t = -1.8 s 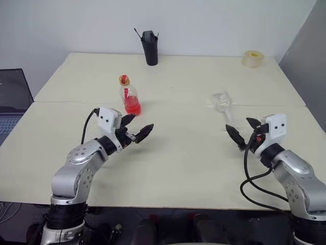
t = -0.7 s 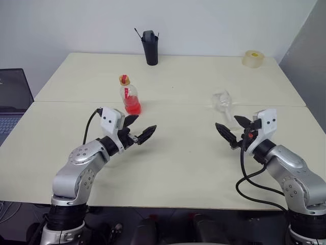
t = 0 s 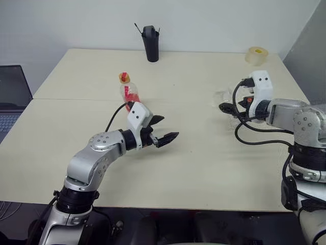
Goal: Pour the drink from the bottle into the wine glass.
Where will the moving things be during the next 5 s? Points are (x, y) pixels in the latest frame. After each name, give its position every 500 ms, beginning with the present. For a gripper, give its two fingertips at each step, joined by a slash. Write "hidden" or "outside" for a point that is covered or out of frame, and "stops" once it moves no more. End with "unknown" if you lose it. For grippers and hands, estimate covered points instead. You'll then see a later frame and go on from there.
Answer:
plastic bottle with red drink: (130, 98) (130, 98) (132, 96) (134, 94) (136, 93) (136, 93) (137, 93) (138, 93) (139, 92) (159, 105) (186, 124)
yellow bottle cap with red tape: (124, 80) (124, 80) (126, 78) (129, 76) (131, 75) (132, 75) (131, 74) (132, 74) (134, 74) (157, 87) (189, 106)
left gripper: (165, 117)/(179, 133) (165, 115)/(181, 130) (148, 108)/(166, 117) (131, 100)/(151, 104) (126, 94)/(147, 96) (128, 92)/(147, 93) (129, 91)/(146, 91) (129, 89)/(147, 89) (131, 87)/(147, 87) (156, 99)/(169, 103) (191, 117)/(199, 126)
right gripper: (219, 106)/(235, 97) (224, 108)/(237, 99) (203, 113)/(217, 99) (182, 118)/(196, 99) (175, 121)/(188, 100) (177, 123)/(190, 103) (178, 124)/(193, 105) (179, 125)/(194, 106) (179, 126)/(195, 107) (185, 119)/(202, 102) (193, 110)/(212, 96)

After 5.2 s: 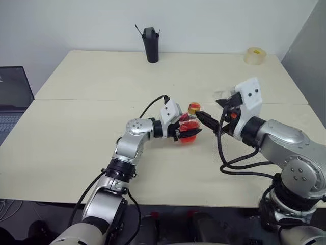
plastic bottle with red drink: (190, 126) (199, 132) (198, 131) (200, 135) (202, 139) (204, 144) (206, 144) (205, 142) (204, 140) stops
yellow bottle cap with red tape: (194, 108) (204, 114) (203, 112) (203, 117) (204, 122) (205, 129) (206, 129) (205, 127) (206, 125) stops
left gripper: (195, 119)/(202, 129) (204, 127)/(211, 135) (203, 125)/(210, 134) (206, 129)/(212, 138) (209, 132)/(214, 142) (212, 138)/(216, 148) (213, 137)/(218, 148) (212, 135)/(216, 145) (210, 132)/(215, 143) stops
right gripper: (195, 112)/(215, 100) (191, 114)/(213, 105) (196, 113)/(210, 107) (196, 120)/(207, 111) (196, 126)/(204, 115) (198, 136)/(202, 123) (200, 137)/(204, 121) (207, 128)/(223, 107) (198, 123)/(222, 112) stops

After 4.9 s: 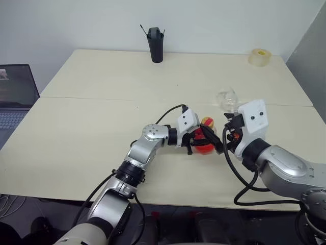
plastic bottle with red drink: (205, 138) (206, 137) (208, 141) (212, 148) (212, 151) (209, 148) (210, 147) (209, 147) stops
yellow bottle cap with red tape: (207, 123) (209, 122) (212, 125) (217, 132) (218, 134) (214, 131) (215, 130) (215, 129) (214, 130) stops
left gripper: (210, 131)/(215, 140) (211, 130)/(217, 140) (215, 133)/(219, 143) (220, 141)/(224, 151) (221, 144)/(225, 154) (218, 140)/(222, 151) (219, 140)/(223, 150) (218, 140)/(222, 150) (217, 140)/(221, 150) stops
right gripper: (200, 125)/(224, 113) (202, 123)/(217, 117) (206, 127)/(216, 119) (214, 137)/(219, 125) (217, 140)/(223, 124) (217, 126)/(232, 108) (208, 130)/(227, 112) (202, 129)/(221, 113) (206, 130)/(225, 115) (216, 135)/(234, 120) (208, 135)/(225, 119)

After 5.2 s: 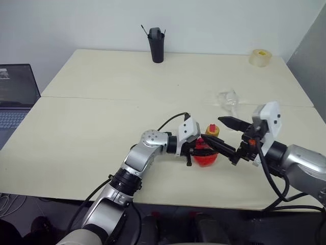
plastic bottle with red drink: (207, 149) (207, 149) (207, 149) (207, 150) (208, 150) (208, 151) (209, 152) (209, 152) (209, 151) (211, 150) (214, 149)
yellow bottle cap with red tape: (212, 131) (213, 131) (213, 131) (212, 133) (213, 134) (214, 136) (214, 136) (214, 137) (214, 136) (216, 134) (221, 132)
left gripper: (215, 141)/(220, 152) (216, 141)/(220, 152) (216, 141)/(220, 152) (216, 142)/(220, 153) (216, 143)/(220, 154) (217, 144)/(221, 155) (218, 145)/(222, 156) (218, 145)/(222, 156) (218, 145)/(222, 156) (220, 144)/(224, 154) (225, 143)/(229, 154)
right gripper: (201, 134)/(218, 118) (201, 127)/(219, 113) (199, 128)/(217, 114) (213, 143)/(229, 125) (215, 145)/(229, 126) (210, 142)/(224, 124) (210, 144)/(224, 126) (210, 149)/(223, 129) (208, 139)/(220, 126) (211, 136)/(221, 127) (215, 135)/(225, 125)

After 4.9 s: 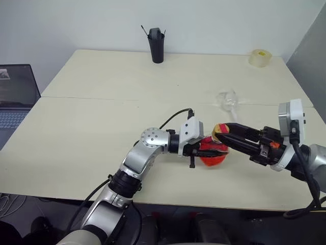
plastic bottle with red drink: (214, 148) (214, 153) (213, 161) (209, 161) (207, 156) (209, 155) stops
yellow bottle cap with red tape: (221, 131) (222, 138) (223, 146) (218, 149) (215, 140) (216, 140) (219, 139) (219, 138) (219, 138) (219, 137) (234, 110)
left gripper: (225, 142)/(229, 153) (225, 147)/(228, 158) (224, 154)/(226, 166) (219, 155)/(221, 166) (216, 149)/(220, 160) (218, 148)/(221, 159) (219, 147)/(223, 158) (219, 146)/(223, 157) (220, 146)/(224, 157) (220, 146)/(224, 157) (218, 145)/(222, 156)
right gripper: (215, 134)/(225, 124) (217, 141)/(227, 131) (218, 150)/(227, 139) (213, 152)/(221, 141) (207, 164)/(219, 141) (209, 143)/(222, 122) (204, 136)/(219, 119) (208, 140)/(222, 121) (210, 141)/(219, 129) (212, 140)/(223, 131) (225, 113)/(238, 106)

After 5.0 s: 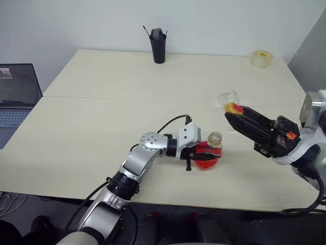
plastic bottle with red drink: (209, 153) (208, 153) (208, 153) (203, 137) (154, 105) (118, 102) (111, 111) (115, 111) stops
yellow bottle cap with red tape: (234, 110) (299, 141) (294, 156) (294, 156) hidden hidden (296, 157) stops
left gripper: (218, 145)/(222, 156) (217, 146)/(221, 157) (216, 146)/(221, 157) (209, 129)/(215, 138) (148, 97)/(160, 101) (108, 97)/(122, 95) (101, 105)/(116, 104) (105, 106)/(124, 106) (103, 109)/(125, 110) (108, 122)/(131, 125) (128, 130)/(147, 138)
right gripper: (225, 113)/(238, 106) (292, 141)/(304, 139) (286, 156)/(300, 153) (267, 111)/(293, 113) (194, 125)/(212, 109) (183, 128)/(199, 111) (180, 134)/(196, 117) (179, 134)/(194, 117) (177, 136)/(192, 119) (175, 137)/(190, 120) (185, 139)/(199, 121)

